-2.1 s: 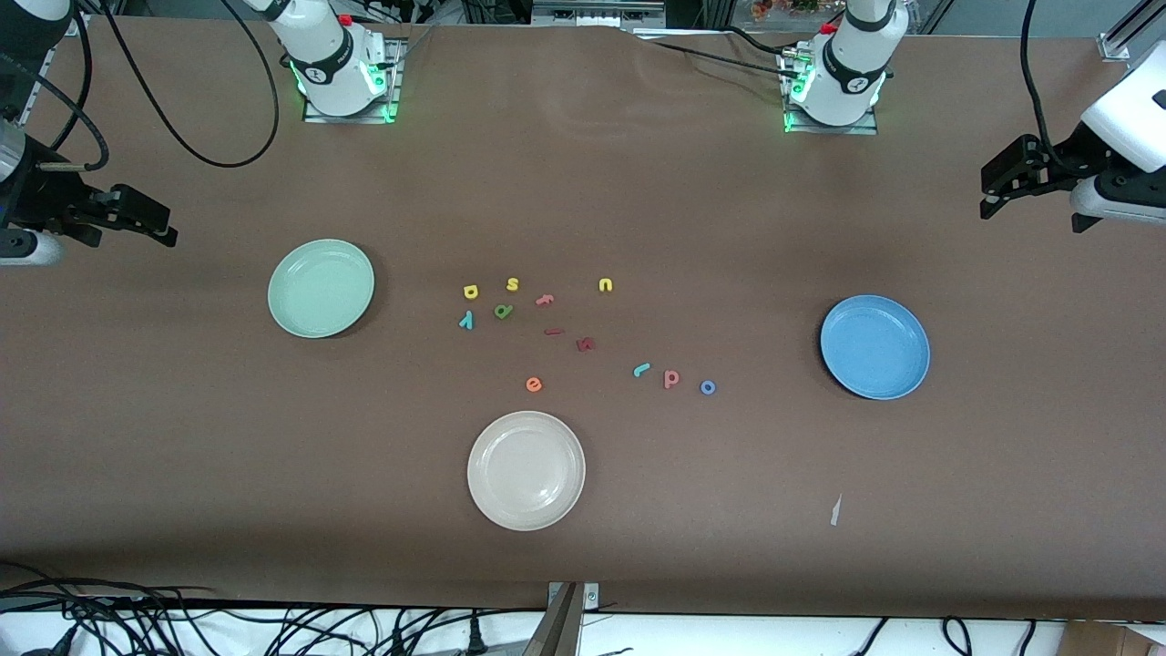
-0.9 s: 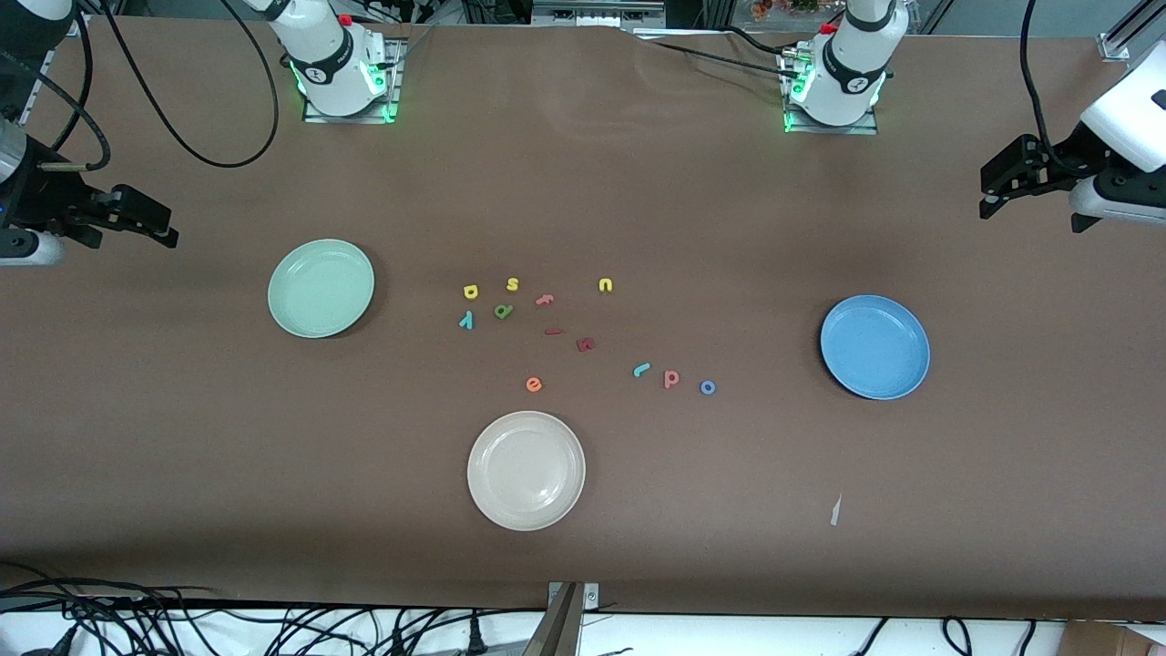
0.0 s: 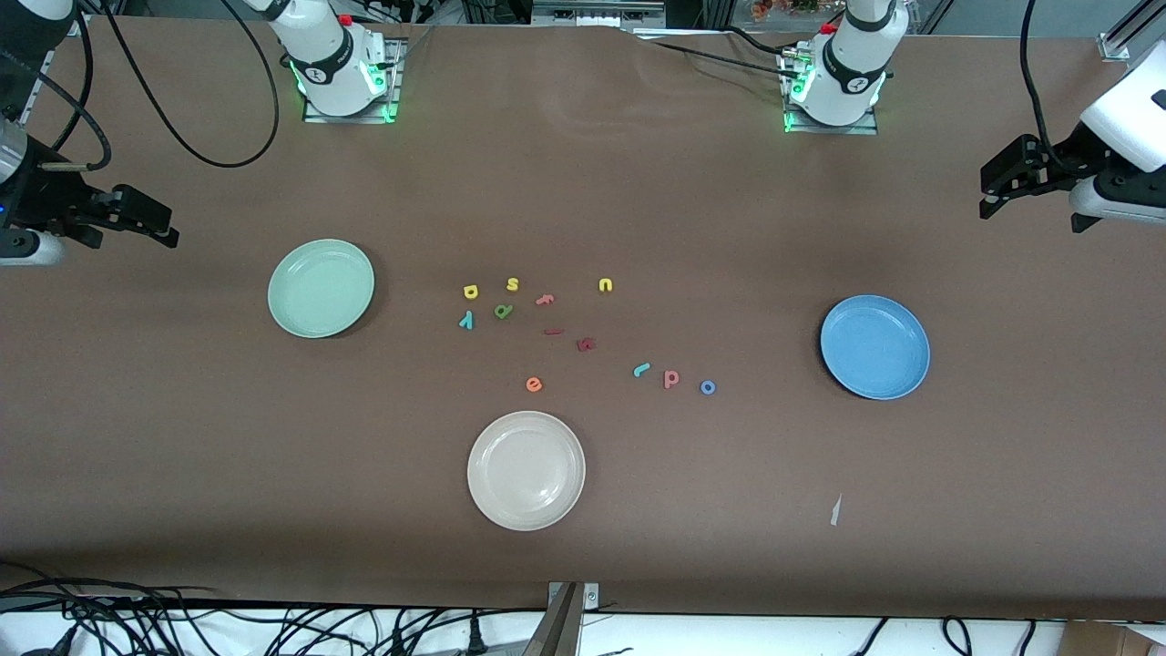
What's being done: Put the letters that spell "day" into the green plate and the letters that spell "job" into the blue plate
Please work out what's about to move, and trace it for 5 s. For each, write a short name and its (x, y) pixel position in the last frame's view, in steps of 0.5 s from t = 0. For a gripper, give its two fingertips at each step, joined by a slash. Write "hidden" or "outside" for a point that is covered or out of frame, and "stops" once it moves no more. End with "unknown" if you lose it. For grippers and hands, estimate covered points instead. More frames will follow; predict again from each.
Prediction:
robot's left gripper: (984, 212)/(1069, 224) (982, 201)/(1065, 212) (974, 196)/(1054, 202) stops

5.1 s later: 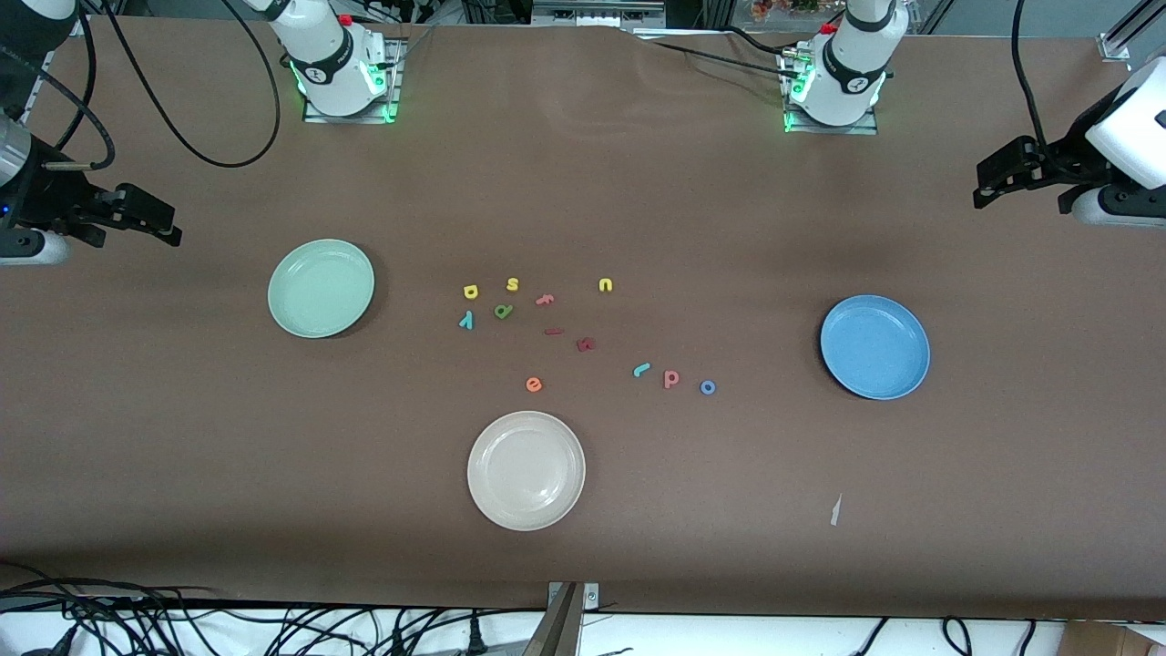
green letter d: (503, 312) (503, 312) (503, 312) (503, 312) (503, 312) (503, 312) hidden hidden hidden (459, 317) hidden
robot's left gripper: (977, 200)/(1056, 205) (977, 200)/(1056, 205) (977, 200)/(1056, 205) (975, 202)/(1054, 207) (948, 209)/(1021, 217) (891, 225)/(962, 241) (749, 292)/(808, 314) (676, 339)/(727, 362) (637, 368)/(683, 390) (623, 357)/(664, 382) (618, 348)/(656, 372)
robot's right gripper: (107, 241)/(176, 240) (107, 241)/(176, 240) (120, 246)/(188, 247) (228, 279)/(287, 291) (344, 305)/(391, 331) (453, 286)/(485, 317) (475, 296)/(499, 321) (488, 302)/(510, 325) (495, 310)/(504, 320) (423, 307)/(434, 315) (316, 294)/(330, 300)

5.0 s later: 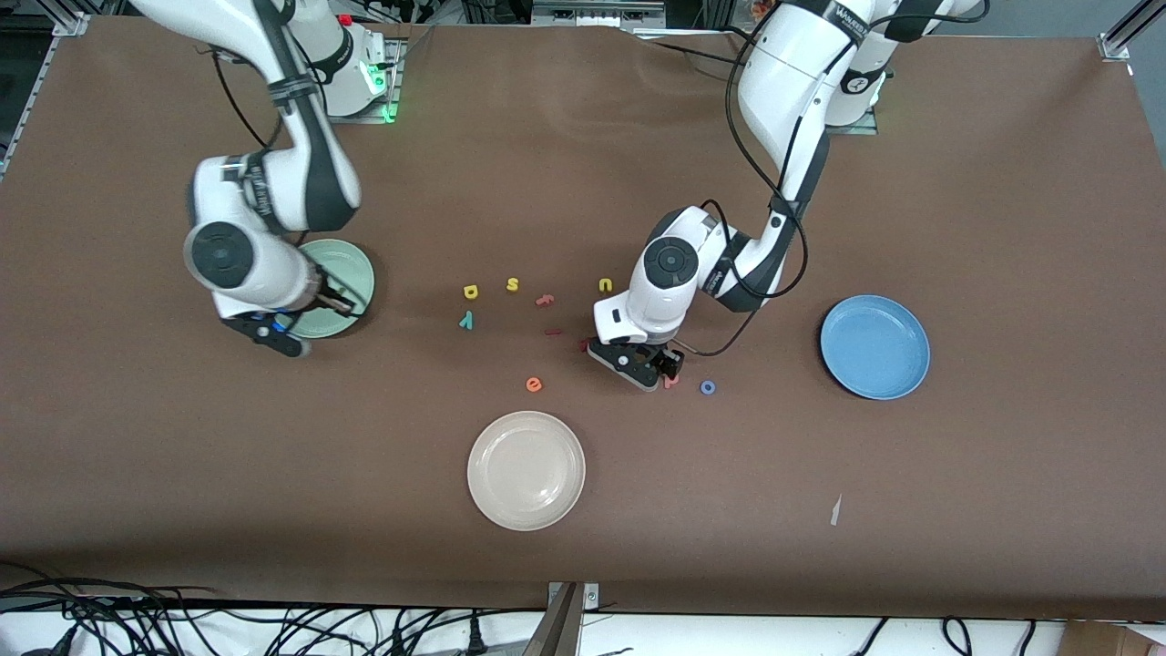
yellow letter a: (470, 292) (470, 292) (470, 292) (470, 292) (470, 292) hidden hidden hidden hidden hidden (355, 297)
robot's left gripper: (617, 348)/(656, 372) (626, 354)/(654, 372) (637, 363)/(642, 366) (702, 387)/(708, 390) (846, 352)/(852, 354) (854, 338)/(860, 341) (838, 336)/(864, 346) (739, 338)/(763, 353) (667, 355)/(692, 365) (657, 368)/(682, 375) (654, 368)/(679, 375)
robot's right gripper: (325, 296)/(338, 302) (290, 283)/(303, 289) (290, 276)/(329, 294) (382, 272)/(417, 301) (442, 274)/(469, 306) (450, 280)/(472, 306) (455, 278)/(477, 304) (459, 279)/(479, 300) (464, 288)/(473, 298) (380, 281)/(392, 291) (329, 277)/(345, 287)

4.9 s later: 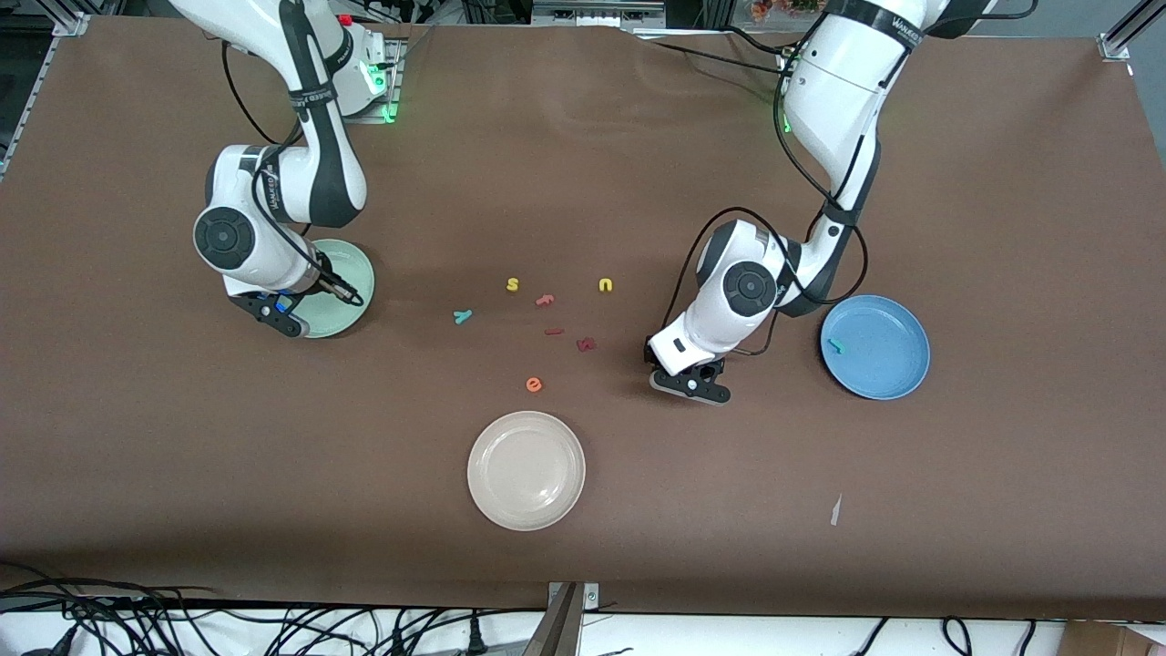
teal letter y: (463, 317) (463, 317) (463, 317) (463, 317) hidden hidden hidden hidden (328, 273) stops
pink letter b: hidden hidden hidden hidden (738, 380) (822, 364) hidden hidden (864, 354) stops
robot's left gripper: (655, 367)/(680, 375) (656, 369)/(678, 375) (660, 373)/(674, 376) (664, 379)/(677, 383) (739, 380)/(754, 383) (825, 351)/(839, 356) (867, 340)/(890, 349) (831, 343)/(861, 357) (739, 354)/(768, 368) (688, 365)/(717, 378) (697, 377)/(725, 388)
robot's right gripper: (332, 280)/(345, 289) (320, 268)/(356, 291) (378, 282)/(413, 314) (435, 290)/(461, 324) (450, 300)/(468, 325) (457, 312)/(465, 322) (443, 310)/(451, 319) (360, 289)/(370, 298) (330, 274)/(340, 281) (314, 264)/(338, 281) (296, 292)/(335, 314)

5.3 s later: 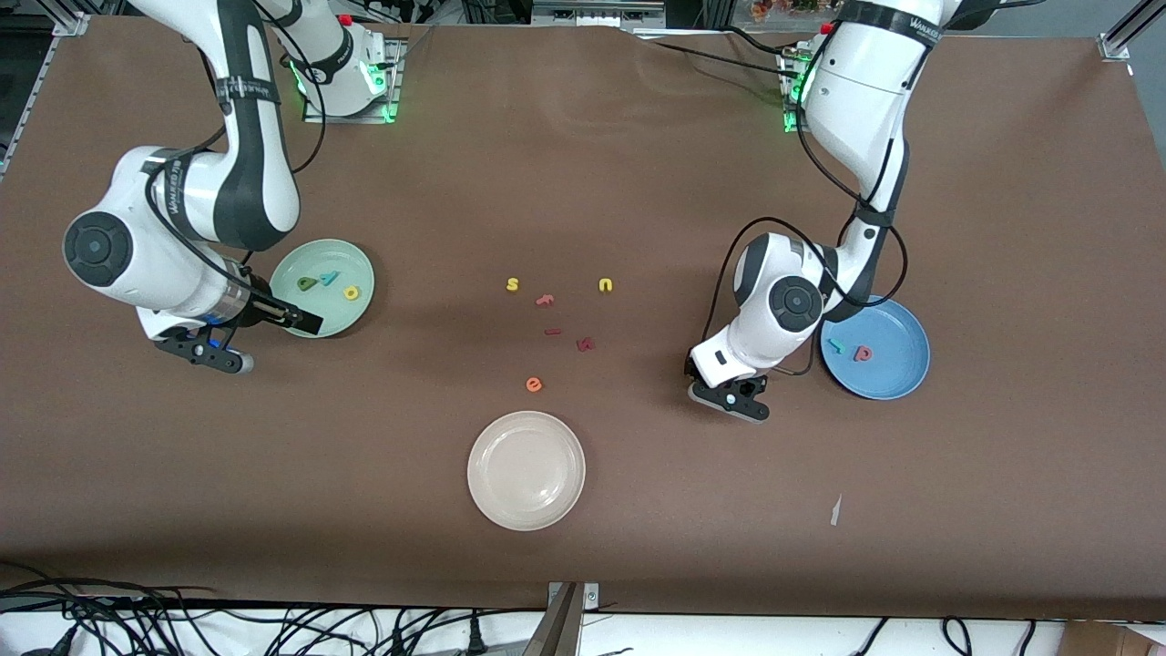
robot's left gripper: (694, 382)/(722, 392) (690, 381)/(716, 390) (698, 385)/(712, 390) (701, 388)/(714, 393) (791, 384)/(806, 388) (871, 341)/(888, 347) (861, 326)/(909, 343) (901, 307)/(957, 324) (947, 245)/(1011, 266) (966, 199)/(1046, 216) (964, 217)/(1043, 229)
robot's right gripper: (267, 308)/(316, 325) (222, 290)/(285, 303) (148, 242)/(217, 251) (123, 257)/(190, 265) (115, 242)/(182, 248) (113, 241)/(180, 247) (119, 240)/(186, 246) (116, 239)/(183, 245) (123, 240)/(190, 244) (131, 239)/(199, 242) (132, 239)/(199, 242)

